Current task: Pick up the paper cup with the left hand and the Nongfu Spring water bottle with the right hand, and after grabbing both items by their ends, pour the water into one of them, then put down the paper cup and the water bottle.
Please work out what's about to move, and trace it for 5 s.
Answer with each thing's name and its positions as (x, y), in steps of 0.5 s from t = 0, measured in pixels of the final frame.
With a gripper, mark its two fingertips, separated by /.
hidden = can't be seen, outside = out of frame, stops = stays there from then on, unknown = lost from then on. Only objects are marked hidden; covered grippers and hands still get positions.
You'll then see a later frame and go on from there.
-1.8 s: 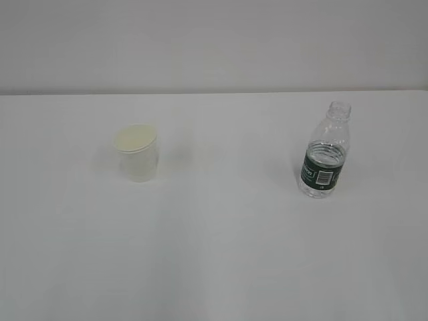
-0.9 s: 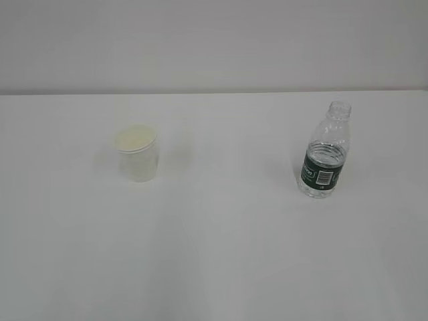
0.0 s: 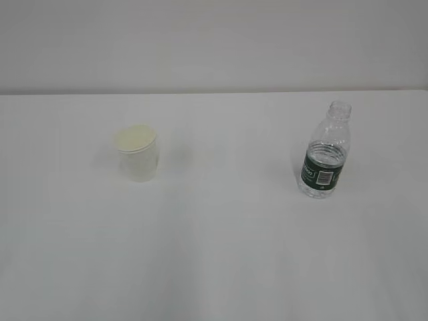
robot's left gripper: outside outside outside outside outside outside outside outside/(6, 139) (20, 159)/(54, 163) (48, 197)/(79, 205) (48, 196)/(79, 204)
robot's right gripper: outside outside outside outside outside outside (397, 82)/outside (383, 144)/(416, 136) (385, 185)/(419, 172) (356, 192)/(396, 179) (328, 208)/(363, 199)

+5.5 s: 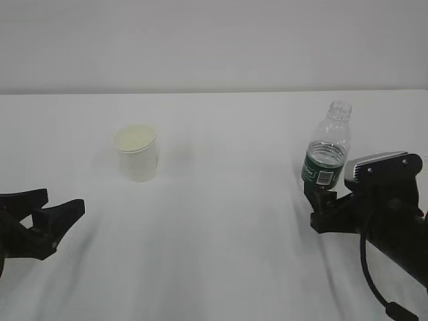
clear water bottle with green label: (326, 152) (326, 152) (326, 152) (326, 152) (326, 152) (326, 152) (327, 151) (329, 152) (332, 150) (336, 147) (341, 143)
robot's left gripper: (48, 196)/(79, 204) (49, 196)/(79, 204) (49, 196)/(79, 204) (49, 196)/(79, 204) (49, 196)/(79, 204) (49, 196)/(79, 204) (49, 196)/(79, 204) (49, 196)/(80, 204) (53, 197)/(82, 206) (56, 179)/(85, 187) (73, 167)/(106, 177)
robot's right gripper: (308, 189)/(343, 181) (307, 178)/(347, 172) (302, 171)/(340, 166) (299, 163)/(337, 160) (298, 167)/(334, 164) (300, 162)/(336, 160) (304, 162)/(332, 160) (306, 162)/(330, 160) (312, 172)/(337, 168) (320, 165)/(347, 159) (313, 157)/(339, 149)

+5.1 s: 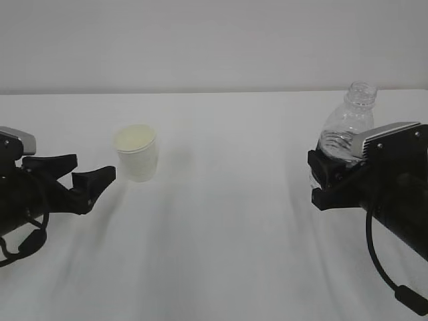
white paper cup: (137, 153) (137, 153) (137, 153) (138, 153) (138, 152) (140, 152) (143, 154) (147, 155) (166, 163) (207, 178) (245, 191)
robot's left gripper: (79, 161)/(112, 171) (112, 163)/(141, 175) (121, 163)/(148, 174) (125, 158)/(151, 170) (130, 155)/(155, 166) (134, 147)/(159, 157) (136, 147)/(157, 157) (140, 149)/(157, 157) (162, 162)/(176, 174) (207, 176)/(217, 192) (254, 190)/(265, 210)

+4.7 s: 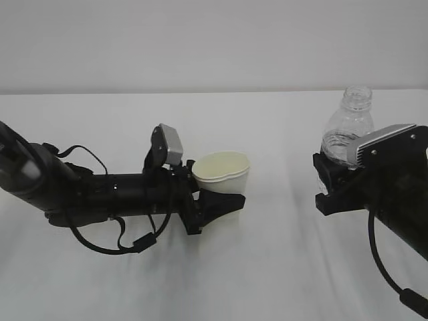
white paper cup: (221, 184) (249, 192) (260, 195) (271, 201) (276, 198) (281, 197) (291, 201) (292, 198) (293, 197) (296, 200) (297, 202)
clear water bottle with green label: (344, 145) (350, 143) (361, 136) (368, 140) (374, 146) (376, 151) (378, 156) (378, 158) (377, 157) (376, 153) (374, 153)
robot's left gripper: (231, 181)/(241, 199) (253, 191)/(264, 210) (271, 194)/(279, 215) (282, 199)/(290, 221) (284, 196)/(292, 218) (291, 196)/(299, 219) (300, 200)/(309, 223) (302, 196)/(311, 219) (304, 195)/(313, 218) (307, 201)/(316, 225) (307, 201)/(316, 225)
robot's right gripper: (318, 160)/(345, 149) (324, 152)/(352, 142) (333, 155)/(360, 145) (337, 162)/(364, 148) (358, 167)/(384, 148) (363, 170)/(385, 146) (371, 172)/(389, 145) (378, 174)/(392, 145) (382, 169)/(394, 140) (385, 164)/(395, 135) (388, 162)/(395, 133)

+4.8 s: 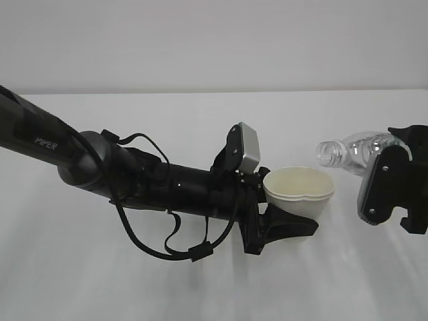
robot's right gripper: (387, 163)/(395, 133) (388, 162)/(395, 132) (391, 158)/(397, 128) (392, 157)/(396, 127) (392, 156)/(396, 127) stops

